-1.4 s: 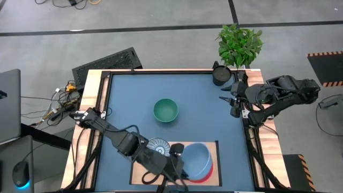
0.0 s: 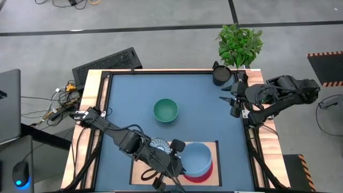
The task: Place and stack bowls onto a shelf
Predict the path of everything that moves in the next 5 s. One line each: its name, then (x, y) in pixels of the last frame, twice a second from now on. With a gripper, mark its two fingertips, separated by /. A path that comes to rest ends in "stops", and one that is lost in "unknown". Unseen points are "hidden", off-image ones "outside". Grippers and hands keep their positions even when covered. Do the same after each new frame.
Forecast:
robot's left gripper: (186, 172)/(185, 173) (187, 167)/(186, 172) (184, 149)/(183, 155) (169, 119)/(170, 125) (169, 116)/(170, 122) (148, 86)/(150, 89) (147, 83)/(149, 87) (151, 96)/(153, 99) (154, 101)/(157, 105) (155, 105)/(158, 108) (165, 101)/(165, 101)
robot's right gripper: (220, 97)/(222, 90) (220, 98)/(222, 91) (204, 127)/(202, 119) (182, 172)/(177, 164) (183, 178)/(177, 170) (202, 134)/(200, 124) (217, 113)/(216, 104) (215, 97)/(217, 88) (216, 92)/(218, 85) stops

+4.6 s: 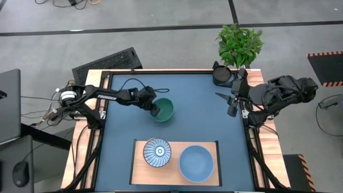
green bowl: (162, 110) (173, 103) (185, 102) (189, 124) (189, 144) (191, 154) (196, 160) (194, 159) (191, 158) (194, 161) (197, 164)
robot's left gripper: (156, 107)/(157, 108) (167, 98)/(167, 98) (183, 88)/(183, 88) (186, 107)/(186, 107) (188, 128)/(188, 128) (187, 135)/(188, 135) (199, 144)/(199, 144) (196, 142)/(196, 142) (196, 143)/(196, 143) (197, 138)/(197, 142) (203, 129)/(202, 134)
robot's right gripper: (216, 93)/(219, 85) (216, 93)/(219, 85) (221, 89)/(224, 83) (228, 82)/(233, 76) (232, 79)/(237, 74) (231, 79)/(236, 74) (231, 79)/(235, 75) (231, 80)/(236, 75) (231, 80)/(236, 75) (230, 81)/(235, 76) (224, 83)/(228, 77)

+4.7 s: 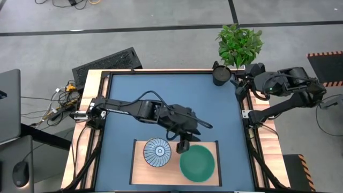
robot's left gripper: (200, 135)/(200, 140) (193, 117)/(192, 122) (148, 80)/(148, 86) (117, 75)/(120, 79) (121, 96)/(122, 99) (122, 114)/(119, 118) (118, 129)/(115, 133) (121, 136)/(117, 140) (125, 138)/(121, 142) (128, 137)/(126, 141) (129, 137)/(126, 140)
robot's right gripper: (230, 81)/(235, 76) (225, 83)/(227, 76) (247, 76)/(248, 70) (251, 80)/(251, 74) (242, 84)/(243, 79) (235, 101)/(233, 94) (227, 118)/(224, 111) (218, 120)/(217, 114) (216, 123)/(215, 117) stops

